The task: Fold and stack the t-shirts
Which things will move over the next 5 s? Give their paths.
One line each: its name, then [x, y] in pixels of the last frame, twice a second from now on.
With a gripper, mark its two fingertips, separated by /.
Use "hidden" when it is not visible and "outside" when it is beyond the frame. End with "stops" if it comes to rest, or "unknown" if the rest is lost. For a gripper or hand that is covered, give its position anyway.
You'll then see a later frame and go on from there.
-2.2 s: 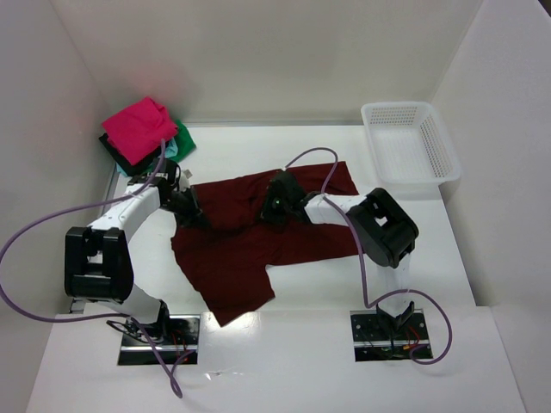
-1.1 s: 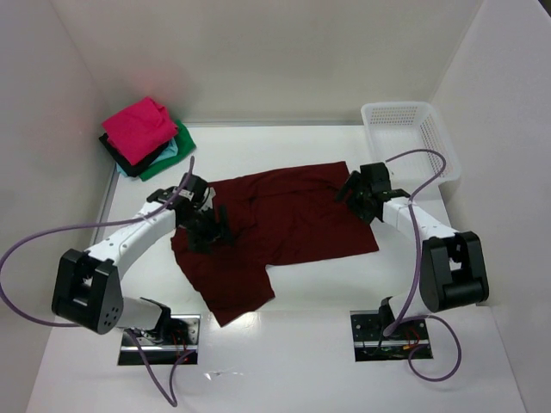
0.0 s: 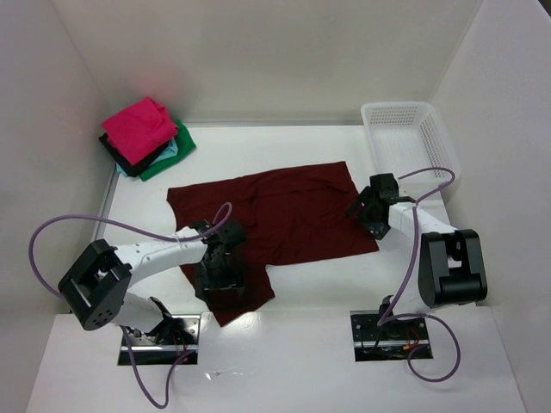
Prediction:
dark red t-shirt: [265, 229] [265, 229] [265, 228] [265, 227] [265, 226] [266, 224] [268, 219] [268, 212] [266, 207] [264, 206] [262, 204]
robot's left gripper: [211, 304]/[239, 299] [210, 309]/[235, 302] [222, 305]/[225, 304] [222, 293]/[222, 293] [217, 287]/[217, 287] [212, 274]/[212, 274] [212, 258]/[212, 258] [203, 236]/[203, 236] [207, 225]/[207, 225] [205, 211]/[205, 211] [204, 209]/[204, 209]
robot's right gripper: [349, 216]/[368, 233] [348, 216]/[367, 232] [349, 215]/[368, 231] [353, 222]/[371, 240] [370, 228]/[384, 251] [372, 244]/[377, 251] [373, 247]/[373, 247] [368, 217]/[368, 217] [360, 190]/[360, 190] [355, 178]/[355, 178] [349, 169]/[349, 169]

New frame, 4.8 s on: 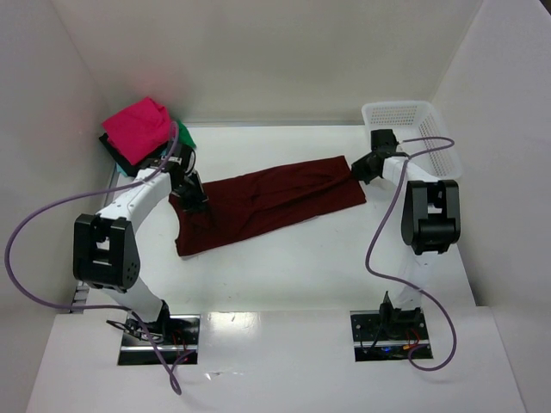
robot's left gripper: [206, 211]/[206, 211] [203, 208]/[203, 208] [203, 205]/[203, 205] [190, 200]/[211, 191] [178, 204]/[203, 193] [180, 217]/[200, 204] [183, 218]/[201, 206] [184, 217]/[197, 209] [186, 214]/[188, 213] [181, 218]/[194, 210] [190, 218]/[192, 217]
robot's right gripper: [353, 174]/[353, 174] [348, 168]/[348, 168] [343, 161]/[348, 168] [327, 157]/[338, 169] [266, 175]/[280, 184] [243, 193]/[258, 200] [230, 209]/[244, 214] [227, 223]/[236, 226] [228, 223]/[228, 223] [225, 207]/[225, 207] [229, 202]/[229, 202]

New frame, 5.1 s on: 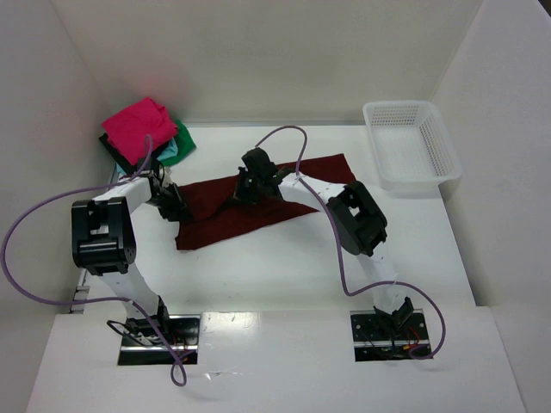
dark red t-shirt: [261, 200] [261, 200] [259, 199] [259, 199] [259, 199] [258, 199] [257, 200] [252, 207] [250, 213] [255, 210] [264, 202]
robot's left gripper: [187, 219]/[192, 216] [191, 202]/[191, 202] [177, 190]/[195, 178] [176, 185]/[199, 173] [210, 201]/[230, 183] [222, 206]/[238, 185] [220, 212]/[235, 191] [210, 219]/[225, 197] [210, 214]/[227, 195] [216, 202]/[234, 185] [239, 173]/[259, 161]
robot's right gripper: [228, 202]/[228, 202] [232, 192]/[232, 192] [236, 169]/[250, 174] [281, 148]/[304, 153] [308, 191]/[324, 173] [312, 196]/[324, 176] [303, 197]/[315, 176] [284, 223]/[292, 199] [271, 250]/[276, 224] [276, 233]/[286, 209] [295, 211]/[312, 191]

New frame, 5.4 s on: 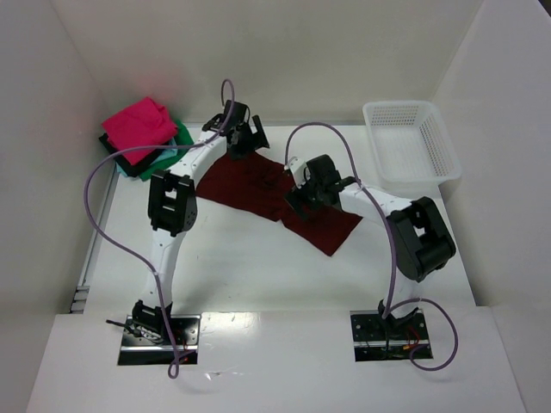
dark red t-shirt: [271, 195] [270, 194] [267, 195] [266, 199] [268, 210] [269, 220] stops
robot's left gripper: [246, 156]/[267, 147] [212, 158]/[235, 145] [206, 187]/[227, 173] [211, 178]/[231, 165] [237, 159]/[258, 151] [248, 160]/[270, 155] [209, 110]/[237, 104] [227, 208]/[254, 206] [253, 242]/[279, 245] [246, 262]/[272, 266] [247, 264]/[274, 270]
robot's right gripper: [296, 213]/[313, 194] [294, 220]/[310, 202] [282, 227]/[295, 206] [267, 237]/[279, 216] [252, 255]/[262, 233] [242, 252]/[254, 230] [293, 165]/[319, 159] [278, 146]/[301, 147] [266, 173]/[288, 173] [262, 166]/[285, 166] [265, 158]/[288, 159]

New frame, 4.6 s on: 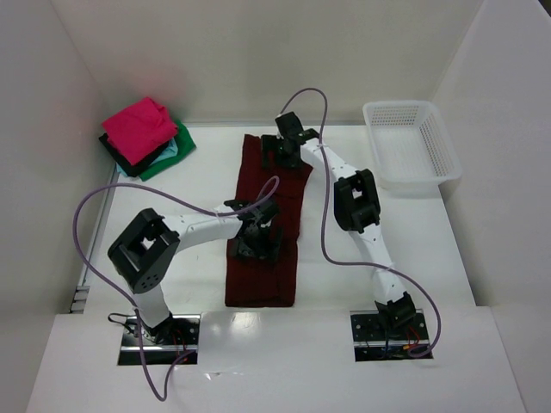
dark red t-shirt: [268, 221] [268, 221] [271, 222] [274, 222] [274, 222] [274, 222] [274, 222] [274, 219] [281, 206] [282, 201] [276, 204]
robot's left gripper: [246, 261]/[273, 265] [247, 263]/[273, 269] [255, 266]/[280, 273] [260, 243]/[287, 249] [226, 190]/[257, 189] [211, 191]/[242, 191] [206, 196]/[237, 195] [209, 190]/[241, 190] [219, 196]/[250, 198] [230, 209]/[259, 211] [229, 212]/[257, 214]
robot's right gripper: [263, 168]/[286, 168] [263, 160]/[286, 160] [270, 156]/[293, 156] [279, 137]/[302, 139] [292, 119]/[318, 121] [271, 172]/[294, 172] [261, 171]/[284, 170] [259, 162]/[282, 162] [276, 146]/[297, 149] [266, 147]/[286, 149] [260, 151]/[280, 151]

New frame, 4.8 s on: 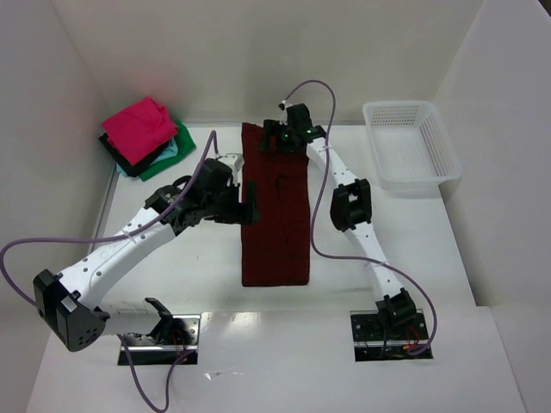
robot's left gripper: [230, 213]/[259, 216] [230, 211]/[258, 214] [234, 242]/[261, 243] [234, 265]/[260, 263] [234, 277]/[259, 272] [234, 281]/[257, 277] [235, 285]/[256, 281] [242, 287]/[256, 282] [247, 286]/[255, 283] [247, 285]/[247, 285] [249, 250]/[249, 250]
robot's right gripper: [258, 151]/[277, 151] [270, 142]/[293, 144] [306, 195]/[330, 202] [301, 262]/[319, 271] [302, 273]/[318, 281] [300, 278]/[315, 285] [303, 279]/[312, 283] [304, 279]/[310, 282] [305, 279]/[307, 280] [306, 278]/[306, 278] [301, 240]/[301, 240]

